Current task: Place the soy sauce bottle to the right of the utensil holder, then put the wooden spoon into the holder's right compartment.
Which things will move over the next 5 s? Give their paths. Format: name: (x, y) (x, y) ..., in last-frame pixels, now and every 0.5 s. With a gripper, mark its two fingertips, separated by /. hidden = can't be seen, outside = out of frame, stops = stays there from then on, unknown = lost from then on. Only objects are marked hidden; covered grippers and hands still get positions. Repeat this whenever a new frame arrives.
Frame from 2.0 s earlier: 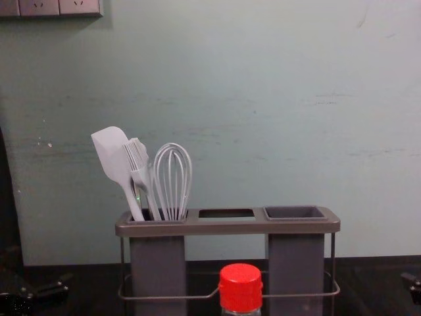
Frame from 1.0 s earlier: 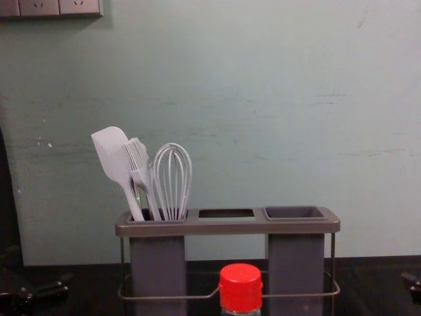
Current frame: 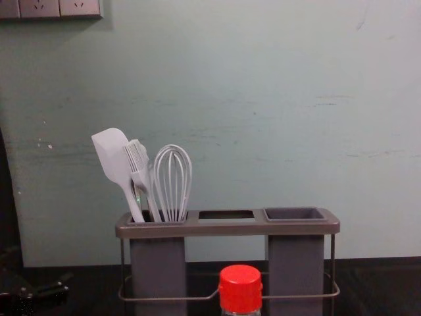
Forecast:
soy sauce bottle with red cap: (241, 306) (241, 306) (241, 306) (241, 306) (241, 306) (241, 306) (241, 306) (264, 300) (352, 288) (410, 274) (400, 268)
right gripper: outside (395, 315)/(401, 270) (289, 315)/(303, 270) (258, 313)/(275, 266) (226, 311)/(248, 263) (221, 305)/(240, 264) (227, 298)/(241, 269) (252, 284)/(264, 260) (346, 255)/(358, 234) (411, 224)/(419, 207) (399, 218)/(411, 203)

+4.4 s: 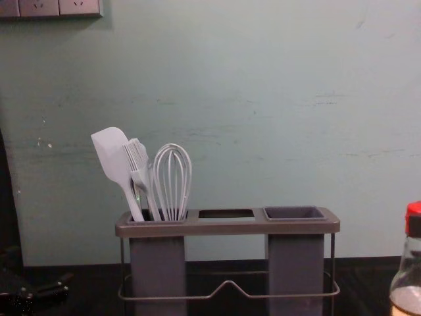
soy sauce bottle with red cap: (412, 275) (402, 270) (392, 264) (380, 262) (370, 266) (367, 267) stops
right gripper: (414, 226)/(420, 208) (402, 219)/(412, 203) (389, 212)/(404, 199) (377, 211)/(393, 199) (365, 216)/(381, 204) (363, 218)/(379, 204) (361, 220)/(377, 205) (357, 223)/(379, 203) (357, 224)/(382, 201) (369, 214)/(392, 191) (401, 207)/(417, 179)

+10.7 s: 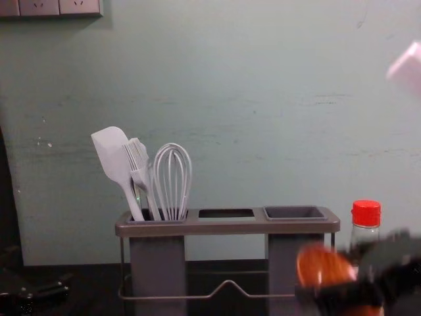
wooden spoon: (349, 298) (358, 182) (320, 112) (296, 108) (272, 105) (265, 111) (263, 121) (264, 132) (271, 146) (279, 160) (282, 176)
right gripper: (301, 296)/(341, 257) (285, 144)/(329, 111) (261, 59)/(310, 36) (244, 60)/(291, 36) (226, 60)/(272, 36) (221, 68)/(266, 44) (220, 79)/(263, 53) (220, 91)/(263, 65) (228, 106)/(271, 79) (238, 121)/(282, 95) (243, 137)/(288, 112)

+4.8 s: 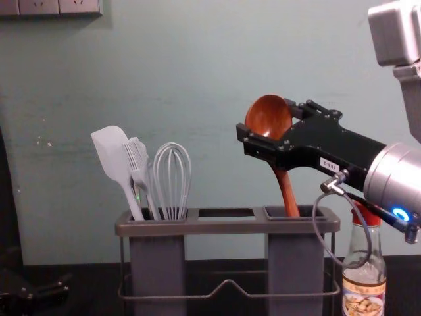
wooden spoon: (280, 171) (284, 183) (284, 194) (282, 200) (276, 211) stops
right gripper: (241, 132)/(286, 107) (246, 145)/(291, 119) (248, 157)/(293, 131) (247, 163)/(293, 138) (245, 165)/(293, 136) (248, 151)/(298, 120) (262, 141)/(314, 110) (321, 153)/(373, 124) (371, 176)/(420, 149) (383, 243)/(420, 217) (387, 276)/(420, 251)

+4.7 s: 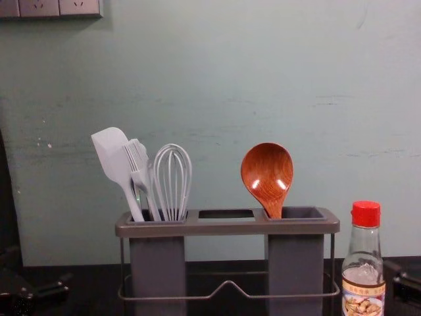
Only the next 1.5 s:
right gripper: (388, 270)/(420, 245) (387, 280)/(420, 255) (386, 291)/(420, 265) (385, 299)/(420, 273)

